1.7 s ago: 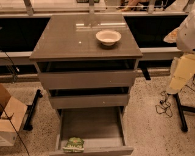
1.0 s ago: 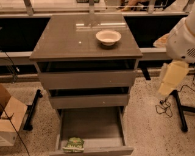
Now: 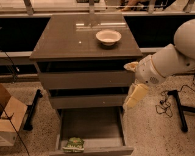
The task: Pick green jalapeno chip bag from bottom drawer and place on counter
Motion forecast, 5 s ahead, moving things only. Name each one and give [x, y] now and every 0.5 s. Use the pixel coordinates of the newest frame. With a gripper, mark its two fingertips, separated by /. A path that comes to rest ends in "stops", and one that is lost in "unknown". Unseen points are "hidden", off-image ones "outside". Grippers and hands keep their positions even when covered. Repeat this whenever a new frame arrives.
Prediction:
robot gripper with yellow fingers: [124, 67]/[126, 108] [123, 74]/[122, 111] [121, 80]/[118, 115] [120, 87]/[114, 118] [118, 92]/[112, 121] [115, 98]/[109, 126] [112, 107]/[105, 133] [109, 117]/[103, 142] [106, 119]/[101, 144] [101, 124]/[96, 148] [93, 131]/[87, 153]

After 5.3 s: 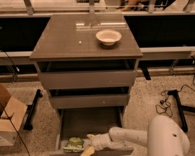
green jalapeno chip bag: [74, 145] [73, 145] [70, 146] [67, 146] [65, 146] [68, 143] [75, 136] [81, 126] [87, 116] [89, 105] [81, 87]
robot gripper with yellow fingers: [87, 136]/[80, 155] [80, 141]/[74, 155] [74, 144]/[70, 152] [69, 145]/[68, 149] [68, 146]/[66, 149] [73, 140]/[72, 143] [80, 132]/[81, 135] [86, 121]/[87, 124] [92, 110]/[93, 112] [95, 97]/[95, 100] [86, 74]/[87, 78]

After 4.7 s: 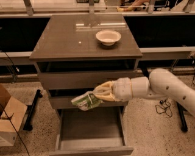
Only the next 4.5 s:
green jalapeno chip bag: [87, 101] [78, 80] [73, 67] [70, 56] [65, 43] [58, 32] [57, 25] [59, 22] [62, 25] [64, 29]
robot gripper with yellow fingers: [93, 91]/[94, 94] [83, 66]/[83, 70] [77, 51]/[78, 56] [72, 39]/[73, 43] [65, 24]/[67, 28] [59, 12]/[61, 16] [58, 6]/[59, 10] [58, 4]/[60, 8] [62, 9]/[63, 13] [65, 13]/[66, 17]

